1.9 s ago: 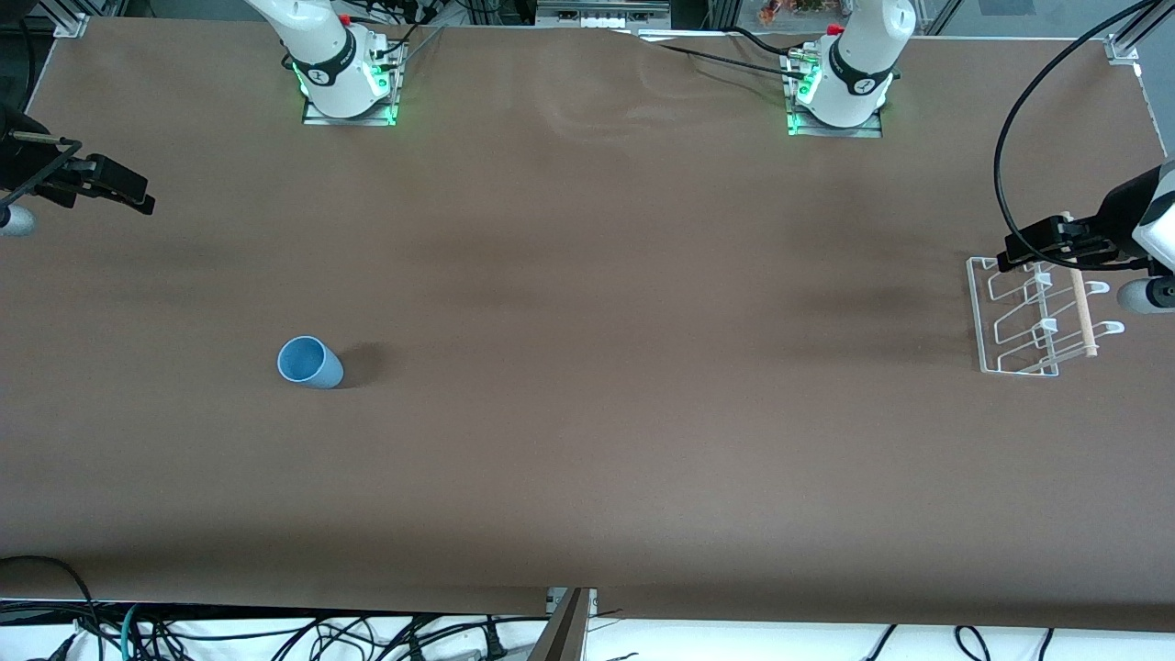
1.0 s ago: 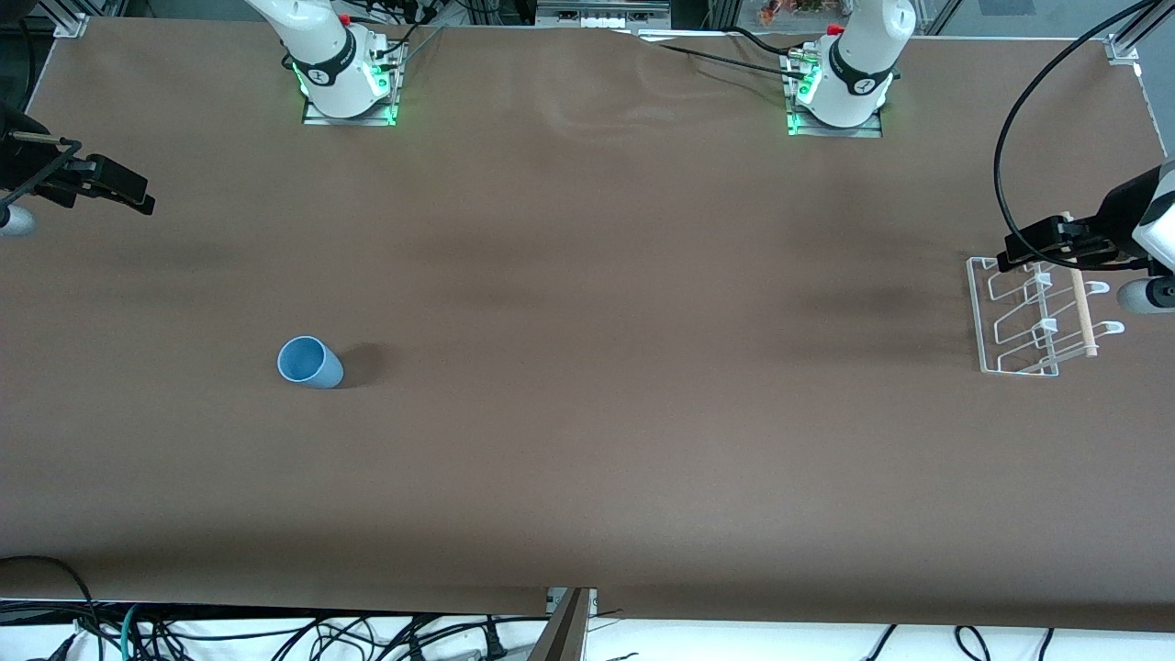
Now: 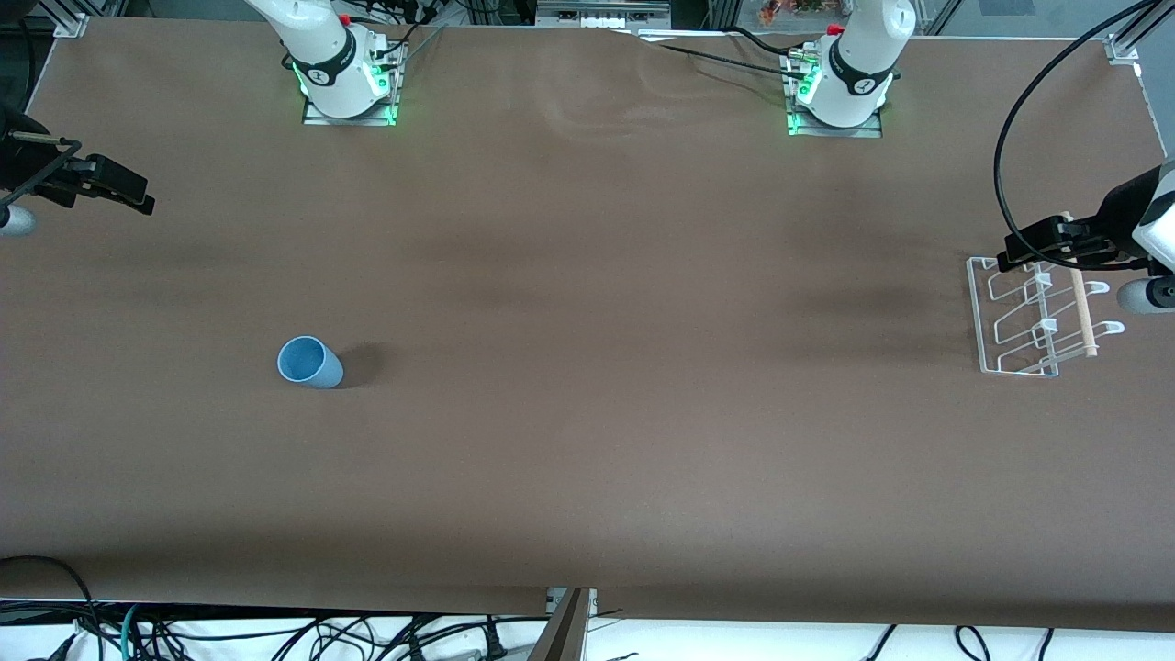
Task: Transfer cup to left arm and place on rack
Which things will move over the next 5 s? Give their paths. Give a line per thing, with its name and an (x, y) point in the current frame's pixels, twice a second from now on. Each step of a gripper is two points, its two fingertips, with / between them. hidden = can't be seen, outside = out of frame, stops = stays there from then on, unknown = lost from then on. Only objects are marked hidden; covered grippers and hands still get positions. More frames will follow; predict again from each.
blue plastic cup: (310, 362) (310, 362) (310, 362) (310, 362) (310, 362) (310, 362) (309, 362) (304, 363) (348, 350) (468, 322) (582, 290)
robot's left gripper: (1002, 264)/(1075, 261) (1002, 263)/(1075, 261) (1001, 263)/(1074, 261) (1001, 263)/(1074, 261) (997, 267)/(1069, 264) (992, 265)/(1064, 263) (982, 271)/(1053, 276) (917, 260)/(985, 278) (892, 234)/(938, 286) (872, 246)/(894, 318) (819, 269)/(831, 341)
robot's right gripper: (76, 201)/(148, 208) (75, 201)/(148, 208) (87, 211)/(157, 218) (144, 282)/(206, 288) (216, 343)/(271, 348) (248, 358)/(298, 363) (281, 360)/(295, 361) (280, 365)/(282, 365) (322, 354)/(324, 354) (441, 334)/(444, 334) (559, 289)/(561, 289)

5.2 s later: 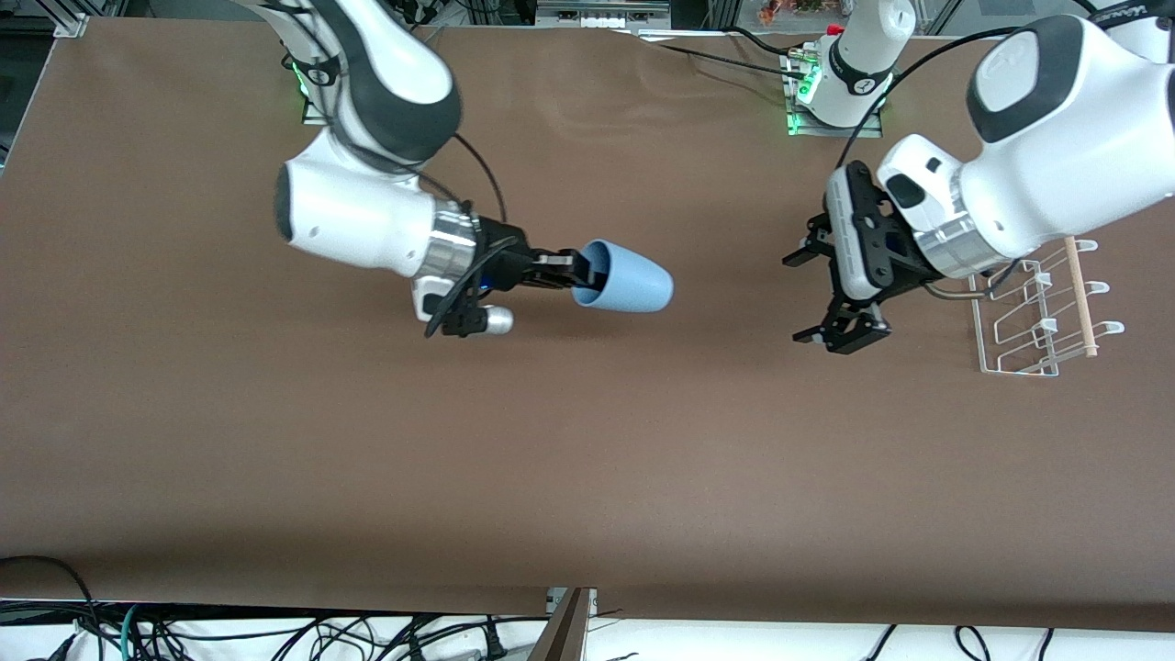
blue plastic cup: (622, 277) (693, 275) (714, 268) (722, 260) (725, 256) (727, 253) (725, 252) (768, 261) (875, 279) (976, 271) (1062, 247)
robot's left gripper: (789, 268)/(800, 338) (758, 267)/(767, 335) (731, 263)/(737, 327) (733, 252)/(738, 316) (734, 243)/(742, 308) (732, 255)/(742, 307) (732, 256)/(741, 304) (761, 256)/(771, 303) (892, 274)/(904, 320) (1028, 270)/(1043, 314) (1130, 237)/(1141, 280)
robot's right gripper: (601, 285)/(603, 285) (674, 285)/(676, 284) (694, 279)/(696, 278) (709, 270)/(711, 270) (713, 267)/(715, 267) (715, 265)/(717, 264) (713, 266)/(719, 265) (692, 263)/(728, 250) (643, 269)/(683, 256) (566, 269)/(615, 255) (409, 306)/(464, 301)

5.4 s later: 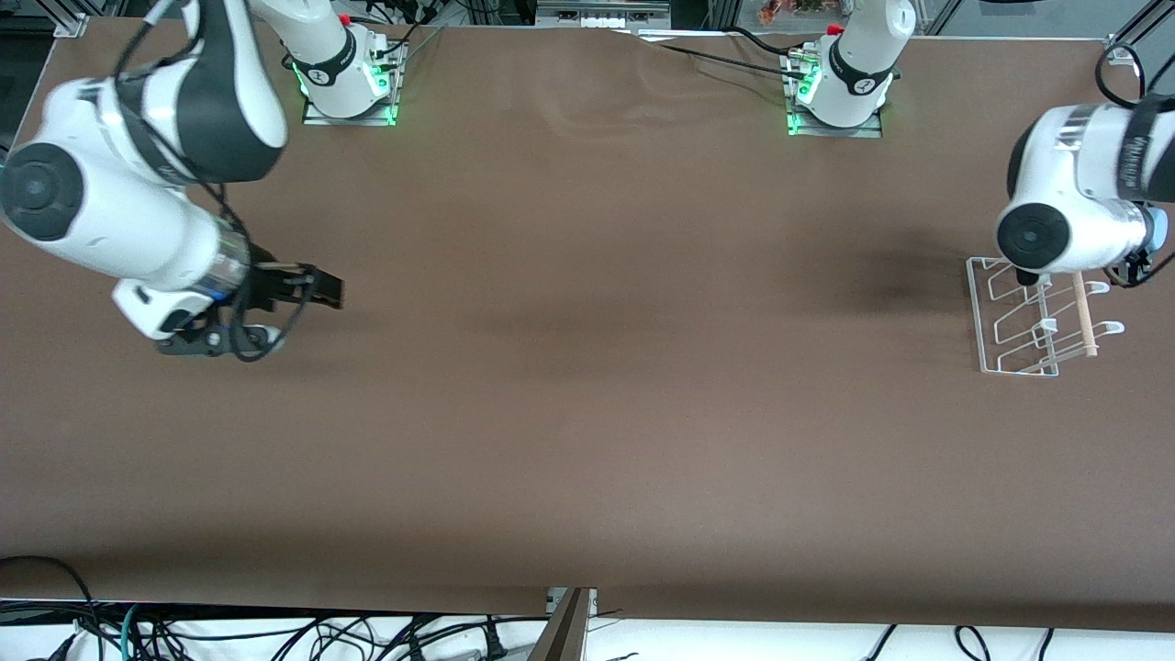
blue plastic cup: (1131, 228) (1102, 222) (1083, 219) (1077, 219) (1070, 222) (1059, 230) (1049, 238) (1030, 251) (1009, 255) stops
robot's left gripper: (1152, 207)/(1155, 251) (1131, 197)/(1128, 239) (1118, 200)/(1117, 241) (1113, 200)/(1116, 238) (1105, 207)/(1110, 244) (1097, 214)/(1102, 249) (1082, 218)/(1089, 253) (1084, 217)/(1097, 266) (1074, 217)/(1127, 254) (1065, 243)/(1144, 272) (1024, 263)/(1103, 267)
robot's right gripper: (272, 304)/(334, 301) (159, 259)/(230, 257) (71, 242)/(147, 246) (59, 194)/(130, 202) (77, 198)/(149, 204) stops

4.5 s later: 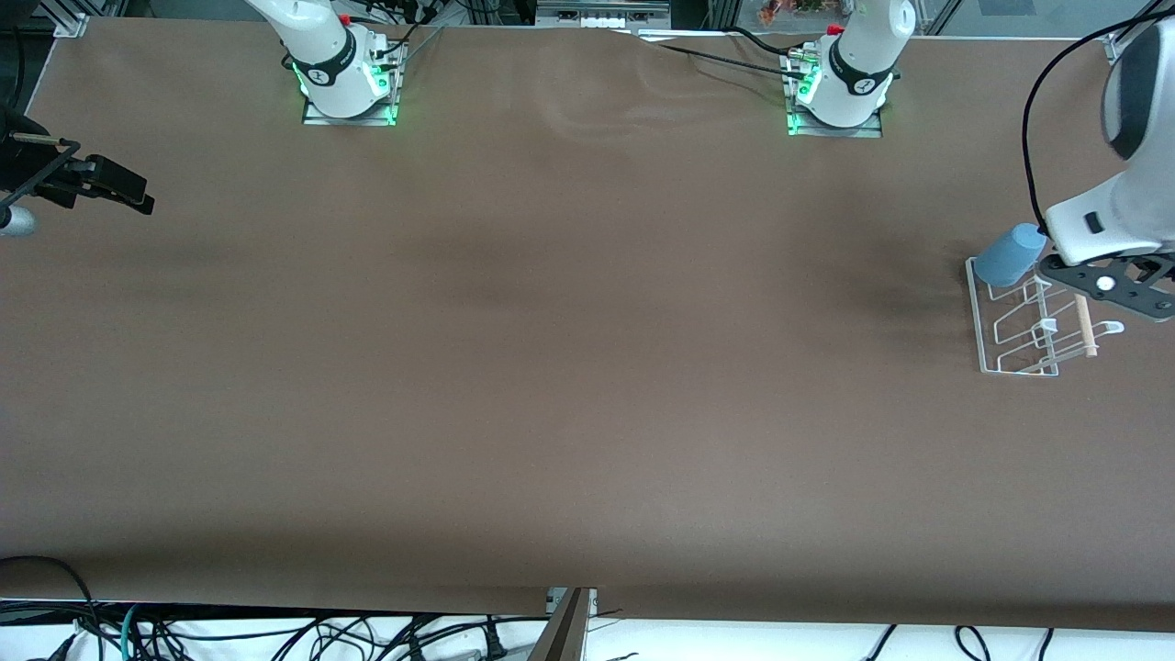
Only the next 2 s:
robot's left gripper: (1063, 245)/(1143, 272) (1023, 264)/(1102, 266) (1013, 255)/(1093, 251) (1009, 231)/(1088, 228) (993, 240)/(1067, 238)

